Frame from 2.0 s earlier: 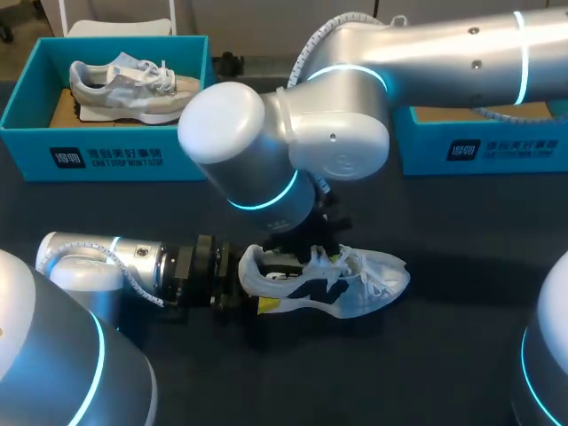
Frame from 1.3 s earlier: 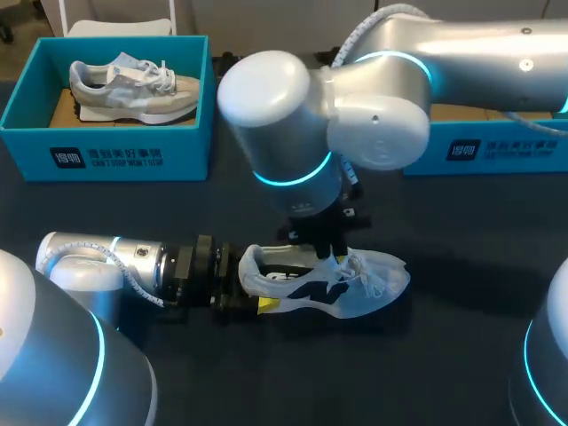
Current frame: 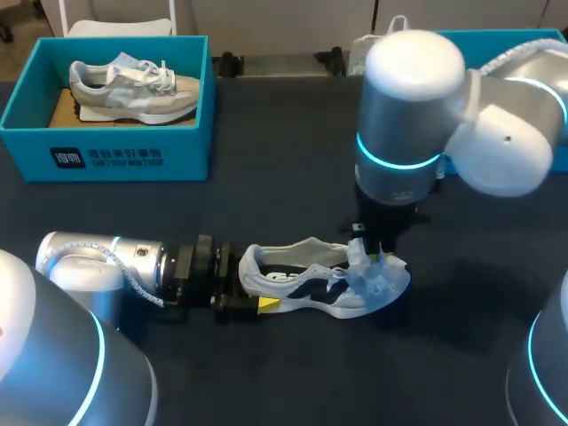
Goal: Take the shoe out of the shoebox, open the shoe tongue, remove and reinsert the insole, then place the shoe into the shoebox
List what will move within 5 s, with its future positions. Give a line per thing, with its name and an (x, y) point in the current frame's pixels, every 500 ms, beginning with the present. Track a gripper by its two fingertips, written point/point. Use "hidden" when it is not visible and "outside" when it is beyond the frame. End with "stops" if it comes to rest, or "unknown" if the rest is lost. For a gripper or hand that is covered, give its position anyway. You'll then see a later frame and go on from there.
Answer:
robot's right gripper: (376, 260)/(377, 259) (388, 263)/(389, 263) (385, 269)/(407, 269) (377, 259)/(425, 254) (341, 239)/(376, 221) (311, 241)/(312, 240) (307, 250)/(307, 250) (303, 259)/(303, 259) (287, 260)/(287, 260) (289, 268)/(289, 268) (313, 264)/(313, 264)

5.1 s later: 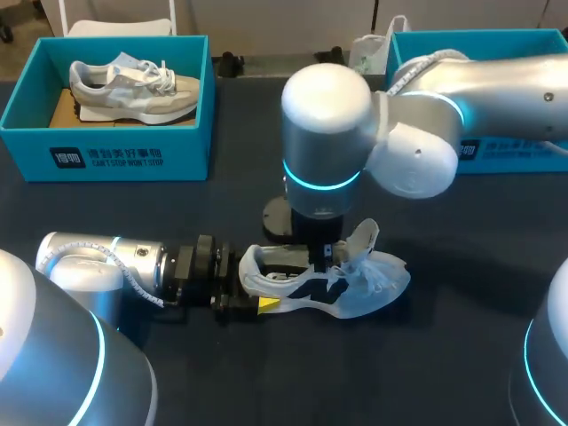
black insole with white logo: (323, 282) (323, 282) (323, 283) (323, 284) (324, 283) (325, 279) (325, 274) (325, 271) (325, 271) (316, 270) (310, 269)
robot's right gripper: (316, 264)/(316, 264) (320, 280)/(320, 267) (322, 291)/(322, 272) (324, 299)/(324, 283) (323, 293)/(323, 290) (327, 286)/(326, 283) (325, 274)/(324, 272) (330, 268)/(329, 266) (321, 269)/(320, 267) (305, 268)/(303, 266) (307, 272)/(296, 247)

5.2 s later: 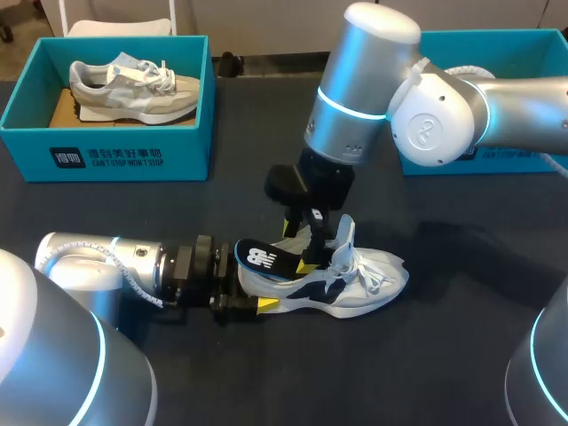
robot's right gripper: (302, 273)/(290, 240) (293, 265)/(283, 241) (285, 263)/(273, 236) (288, 249)/(277, 229) (280, 249)/(272, 238) (280, 253)/(270, 247) (280, 255)/(267, 251) (279, 257)/(267, 253) (281, 263)/(270, 259) (277, 266)/(273, 265) (261, 264)/(260, 264)

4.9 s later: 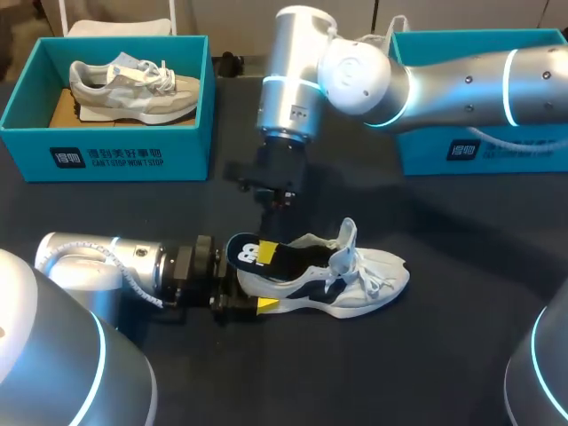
black insole with white logo: (301, 264) (300, 263) (301, 264) (293, 257) (282, 244) (270, 212) (272, 175) (273, 144) (291, 138) (308, 123) (327, 130)
robot's right gripper: (264, 264)/(263, 264) (271, 261)/(264, 257) (276, 270)/(270, 266) (270, 266)/(270, 265) (250, 237)/(249, 236) (237, 218)/(237, 218) (241, 162)/(241, 161) (233, 135)/(232, 135) (265, 125)/(265, 125) (275, 110)/(274, 109) (305, 117)/(305, 116)

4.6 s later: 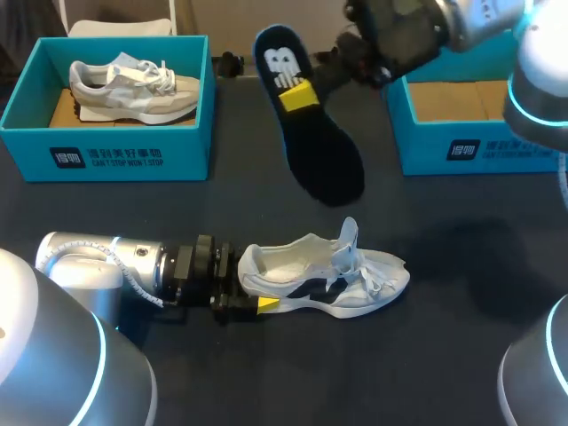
black insole with white logo: (311, 120) (331, 133) (355, 155) (381, 168) (390, 177) stops
robot's left gripper: (280, 265)/(278, 300) (280, 265)/(278, 300) (280, 265)/(278, 300) (280, 265)/(278, 300) (280, 265)/(279, 300) (276, 264)/(274, 302) (261, 264)/(259, 302) (250, 257)/(248, 296) (247, 257)/(243, 297) (249, 251)/(245, 290) (250, 245)/(245, 286)
robot's right gripper: (284, 105)/(283, 104) (307, 118)/(306, 118) (328, 135)/(327, 134) (362, 146)/(361, 145) (368, 154)/(367, 153) stops

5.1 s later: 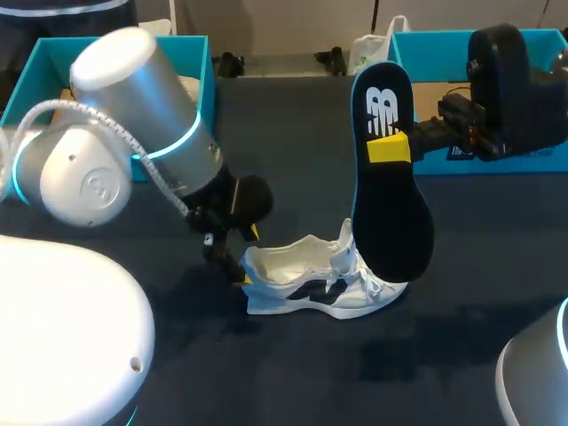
white sneaker with black stripe: (324, 280) (324, 280) (324, 280) (324, 280) (325, 277) (316, 277) (300, 277) (284, 285) (288, 295) (297, 302) (302, 304)
robot's left gripper: (252, 242)/(247, 282) (282, 225)/(277, 268) (297, 228)/(297, 266) (299, 246)/(300, 262) (305, 257)/(305, 259) (305, 245)/(304, 246) (301, 241)/(299, 243) (295, 254)/(293, 254) (302, 265)/(299, 265) (310, 274)/(308, 274) (339, 261)/(317, 265)

